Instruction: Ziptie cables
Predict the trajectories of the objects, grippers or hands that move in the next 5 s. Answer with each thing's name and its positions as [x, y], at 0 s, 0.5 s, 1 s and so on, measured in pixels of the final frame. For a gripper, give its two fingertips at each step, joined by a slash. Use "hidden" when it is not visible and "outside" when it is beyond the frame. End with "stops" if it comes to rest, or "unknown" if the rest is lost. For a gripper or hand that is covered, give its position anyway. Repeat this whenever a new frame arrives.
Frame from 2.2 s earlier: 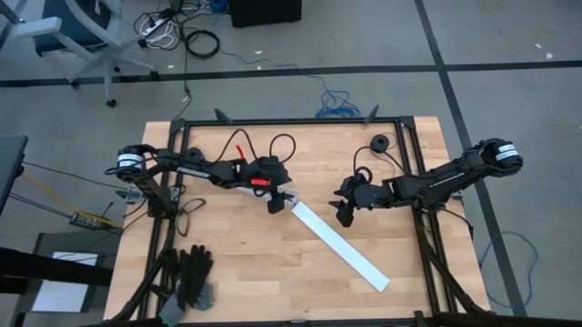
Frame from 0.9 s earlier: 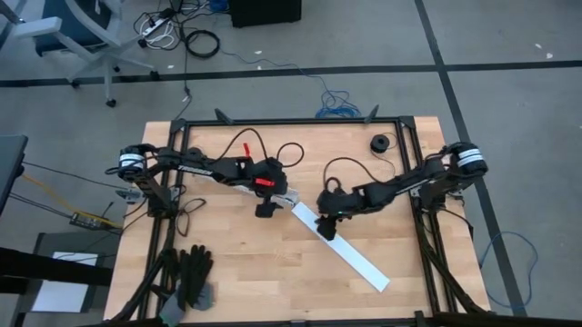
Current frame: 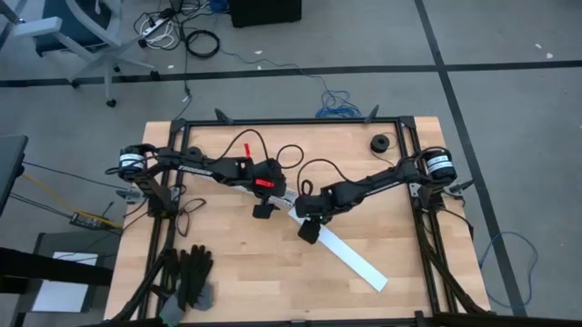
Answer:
white flat duct cover: [337, 247] [338, 248] [340, 249] [344, 254] [344, 254] [344, 254] [351, 251] [358, 247] stops
robot's right gripper: [306, 227]/[310, 219] [305, 235]/[314, 221] [307, 237]/[316, 222] [312, 233]/[322, 218] [319, 234]/[330, 218] [317, 238]/[329, 222] [323, 239]/[333, 223] [330, 225]/[342, 209] stops

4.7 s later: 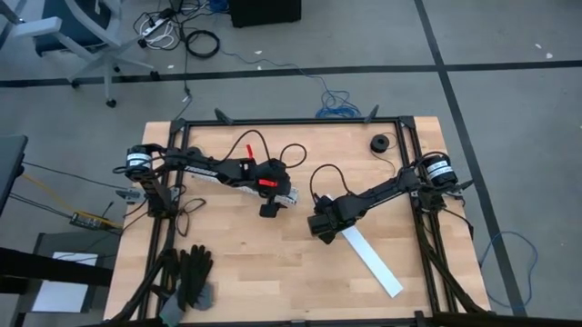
robot's right gripper: [330, 223]/[342, 208] [327, 224]/[341, 210] [324, 221]/[339, 209] [324, 221]/[338, 209] [323, 222]/[338, 210] [324, 223]/[336, 212] [325, 222]/[334, 214] [325, 222]/[333, 214] [325, 223]/[333, 214] [324, 217]/[331, 208] [323, 217]/[330, 207]

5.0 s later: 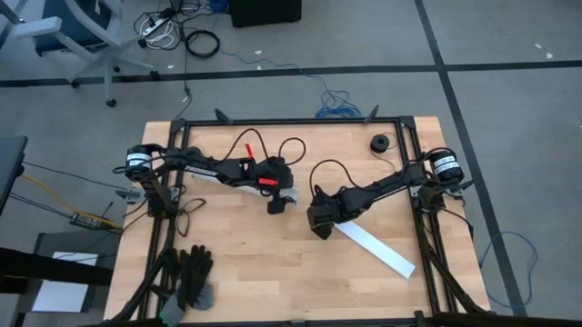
white flat duct cover: [362, 238] [361, 235] [357, 225] [353, 217] [350, 215] stops
robot's right gripper: [323, 217]/[330, 207] [323, 217]/[329, 207] [320, 211]/[324, 200] [313, 208]/[316, 197] stops

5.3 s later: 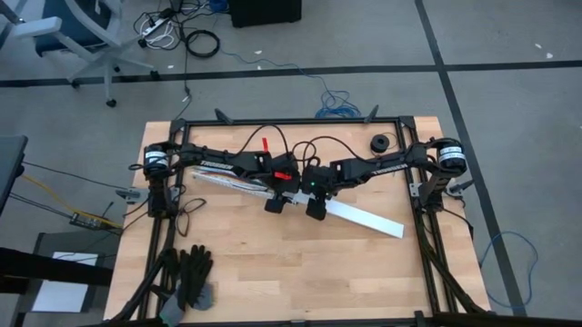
robot's right gripper: [308, 206]/[311, 196] [307, 206]/[310, 196] [307, 203]/[309, 193] [309, 202]/[311, 191] [309, 202]/[312, 190] [308, 202]/[311, 190] [307, 200]/[310, 188] [306, 200]/[309, 189] [304, 199]/[307, 188] [306, 194]/[307, 189] [306, 193]/[306, 193]

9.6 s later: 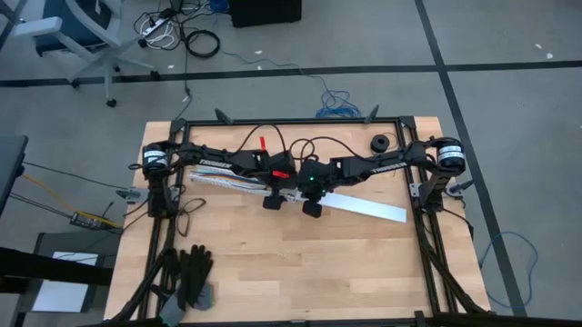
robot's right gripper: [300, 195]/[300, 195] [299, 195]/[299, 195] [300, 195]/[300, 195] [300, 195]/[300, 195] [300, 195]/[300, 195] [300, 195]/[300, 195] [302, 193]/[302, 193] [305, 195]/[305, 195] [308, 196]/[308, 196] [310, 201]/[310, 201] [326, 198]/[326, 198]

